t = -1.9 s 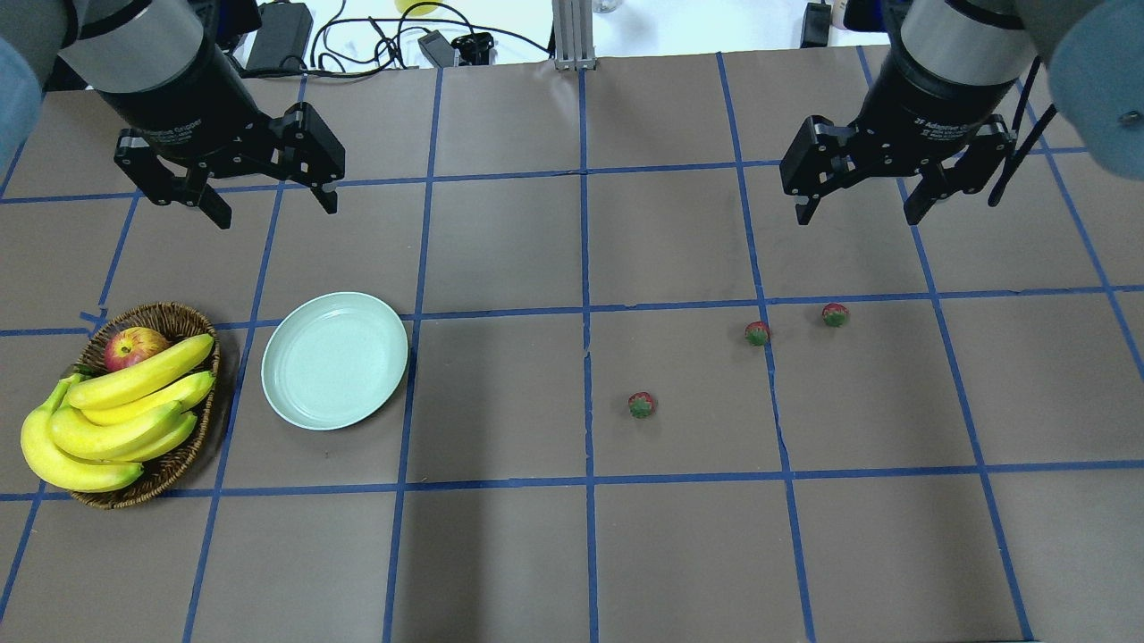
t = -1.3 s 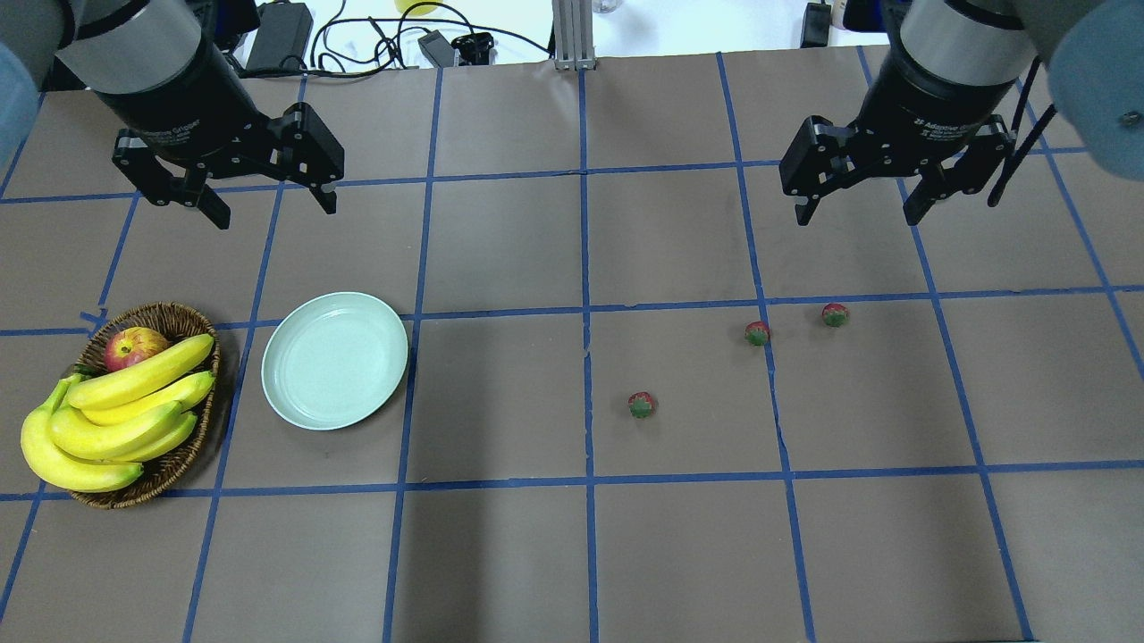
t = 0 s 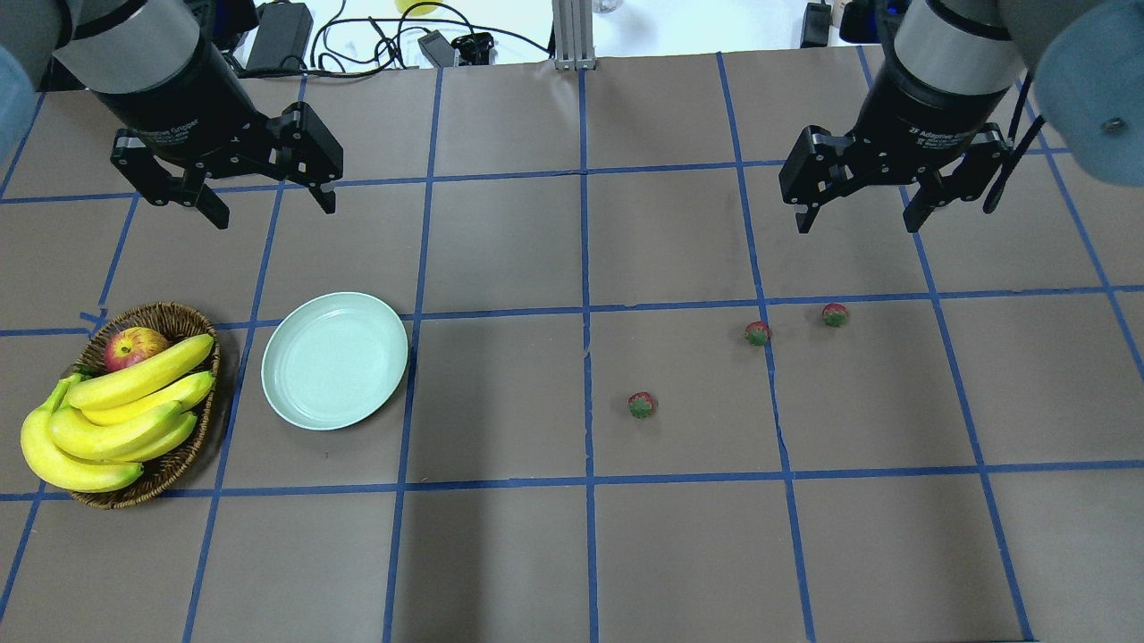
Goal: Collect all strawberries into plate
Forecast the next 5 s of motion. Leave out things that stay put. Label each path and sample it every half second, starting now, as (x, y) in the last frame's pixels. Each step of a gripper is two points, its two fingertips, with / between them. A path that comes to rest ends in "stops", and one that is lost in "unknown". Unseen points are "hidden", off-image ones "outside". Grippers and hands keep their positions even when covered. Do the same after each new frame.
robot's right gripper: (803, 225)/(903, 225) (799, 233)/(897, 234) (785, 242)/(876, 244) (760, 260)/(840, 266) (746, 298)/(818, 308) (739, 310)/(807, 321) (732, 314)/(798, 325) (728, 322)/(791, 333) (729, 327)/(787, 337) (732, 330)/(780, 338) (740, 331)/(762, 336)

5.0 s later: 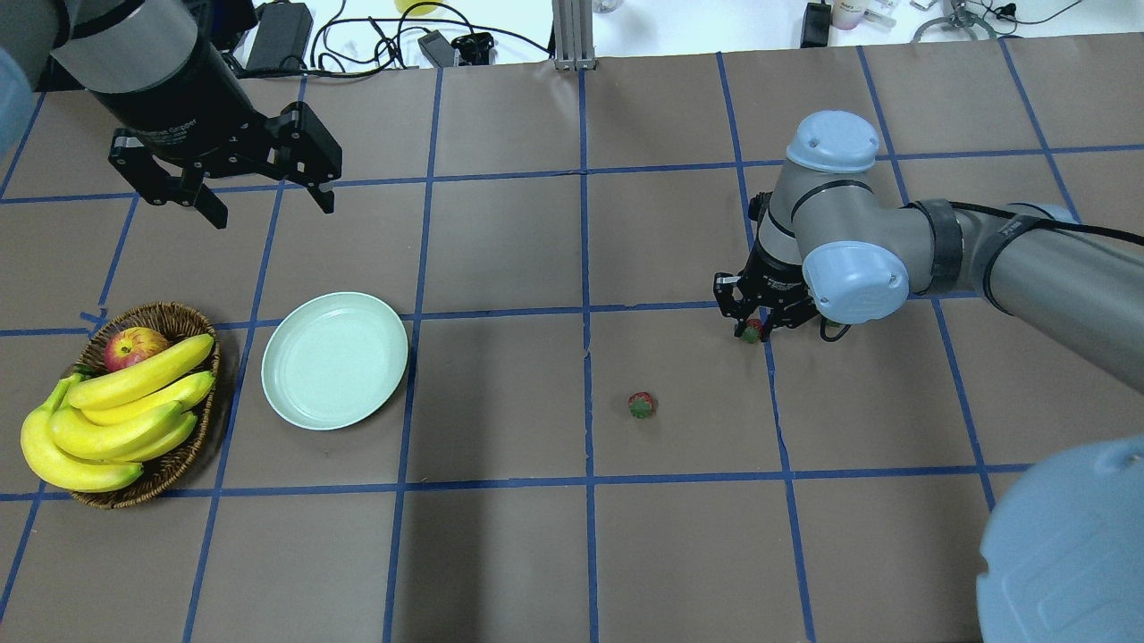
red strawberry: (753, 330) (730, 316) (678, 309) (608, 324) (554, 354) (532, 378) (525, 400) (531, 418) stops
robot's right gripper: (740, 331)/(762, 336) (735, 313)/(757, 318) (676, 308)/(699, 314) (594, 324)/(616, 331) (539, 352)/(560, 360) (520, 373)/(541, 381) (515, 372)/(545, 383) (513, 351)/(575, 373) (571, 344)/(636, 361) (616, 374)/(681, 386) (630, 398)/(693, 408)

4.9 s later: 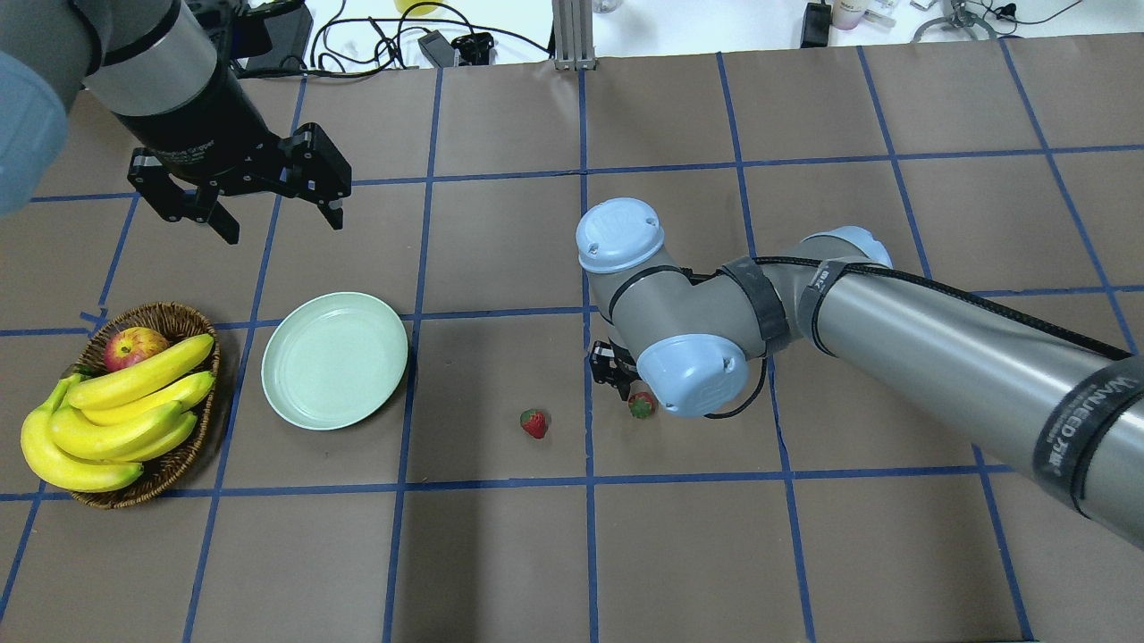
red strawberry: (642, 404) (642, 404) (621, 390) (599, 375) (571, 367) (551, 374) (546, 384) (544, 394) (543, 398) hidden hidden
robot's left gripper: (240, 237)/(335, 222) (241, 239)/(336, 225) (243, 250)/(336, 235) (280, 305)/(361, 286) (292, 336)/(369, 316) (301, 343)/(376, 324) (305, 344)/(381, 324) (358, 344)/(431, 320) (439, 373)/(505, 349) (485, 408)/(550, 386) (500, 427)/(563, 411)
robot's right gripper: (630, 395)/(693, 405) (623, 403)/(680, 415) (632, 408)/(657, 413) (607, 377)/(629, 383) (558, 366)/(579, 374) (536, 368)/(557, 377) (521, 346)/(569, 367) (589, 315)/(653, 334) (743, 286)/(814, 300) (802, 289)/(872, 298) (803, 288)/(869, 295)

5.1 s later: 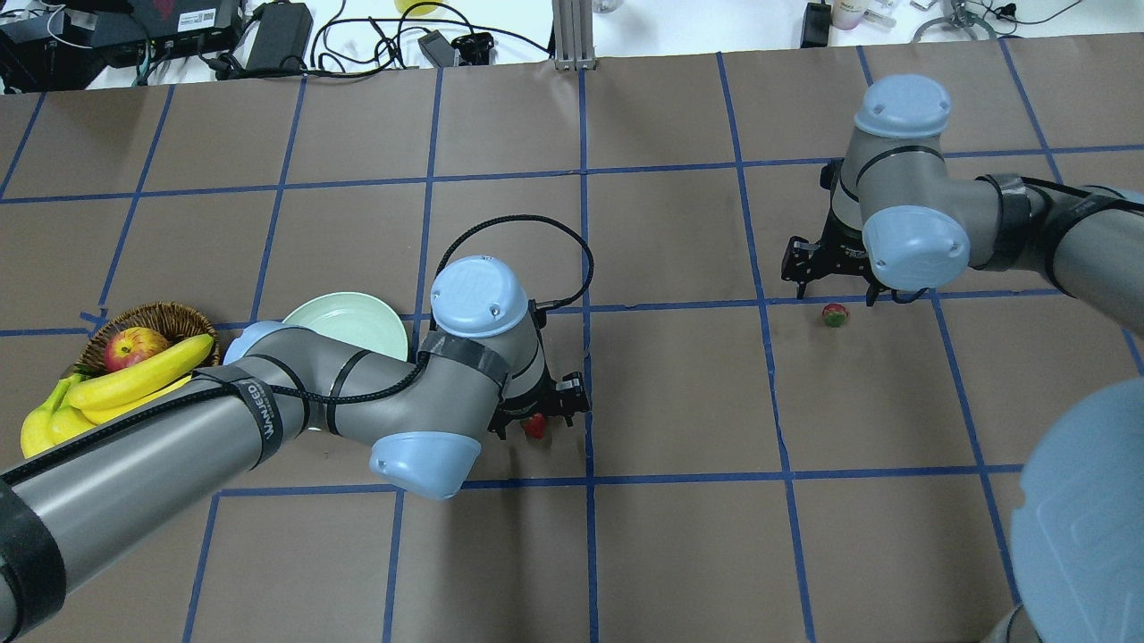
red strawberry: (534, 422) (534, 422) (533, 423) (518, 410) (489, 382) (415, 340) (362, 341) (325, 338) (319, 325) stops
red strawberry: (835, 314) (835, 314) (834, 314) (823, 306) (803, 290) (730, 288) (624, 315) (543, 340) (519, 363) (506, 398) (498, 415)
robot's left gripper: (505, 432)/(566, 419) (512, 441)/(565, 435) (518, 432)/(558, 428) (521, 427)/(544, 424) (507, 404)/(530, 401) (407, 344)/(430, 340) (321, 332)/(343, 328) (321, 352)/(344, 347) (297, 349)/(359, 337) (297, 344)/(360, 333) (330, 329)/(393, 316)
robot's right gripper: (803, 293)/(867, 300) (803, 312)/(862, 318) (809, 316)/(854, 321) (821, 311)/(844, 313) (809, 287)/(833, 291) (714, 294)/(737, 301) (595, 319)/(617, 329) (524, 344)/(545, 355) (509, 357)/(529, 367) (499, 349)/(540, 369) (529, 309)/(591, 330)

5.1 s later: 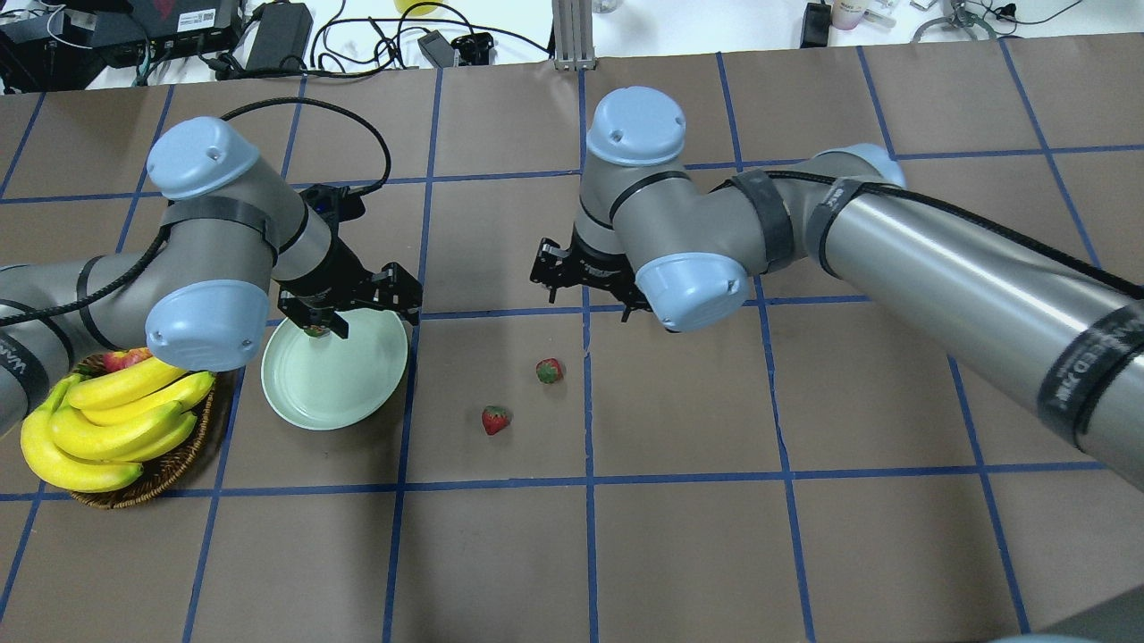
red strawberry: (495, 420) (495, 420) (495, 420) (495, 420) (479, 400) (447, 343) (344, 333) (353, 342) (366, 318) hidden hidden
robot's left gripper: (352, 333)/(416, 320) (433, 374)/(500, 358) (461, 423)/(523, 408) (466, 429)/(520, 416) (483, 425)/(505, 420) (447, 353)/(469, 349) (340, 333)/(363, 330) (319, 351)/(364, 343) (381, 336)/(445, 314) (490, 343)/(551, 320) (516, 377)/(571, 361)
robot's right gripper: (560, 296)/(626, 314) (705, 246)/(777, 258) (762, 241)/(845, 249) (781, 209)/(873, 216) (796, 202)/(891, 208) (795, 203)/(892, 210) (788, 207)/(885, 215) (790, 216)/(887, 223) (813, 226)/(912, 224) (806, 228)/(904, 227) (801, 227)/(898, 226)

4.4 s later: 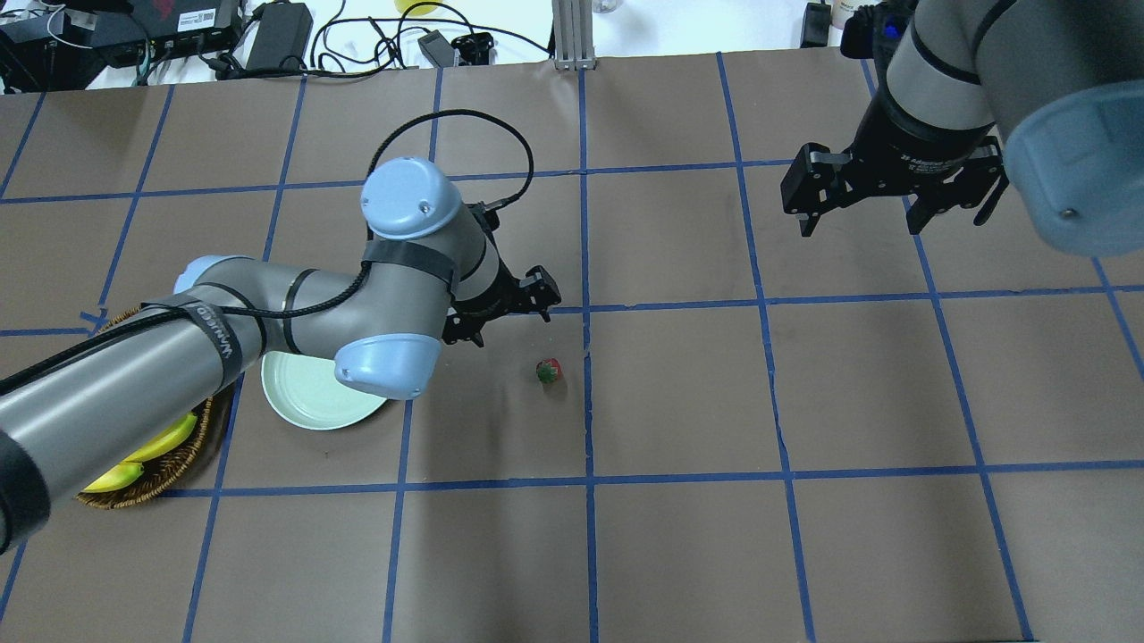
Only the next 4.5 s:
red strawberry: (549, 372) (538, 363) (528, 355) (427, 340) (332, 339) (313, 342) (318, 351) stops
robot's left gripper: (482, 340)/(543, 317) (514, 375)/(572, 359) (529, 362)/(550, 357) (414, 330)/(437, 325) (322, 352)/(345, 348) (288, 334)/(348, 323) (218, 258)/(301, 246) (205, 210)/(304, 201) (291, 198)/(389, 201) (299, 187)/(393, 183)

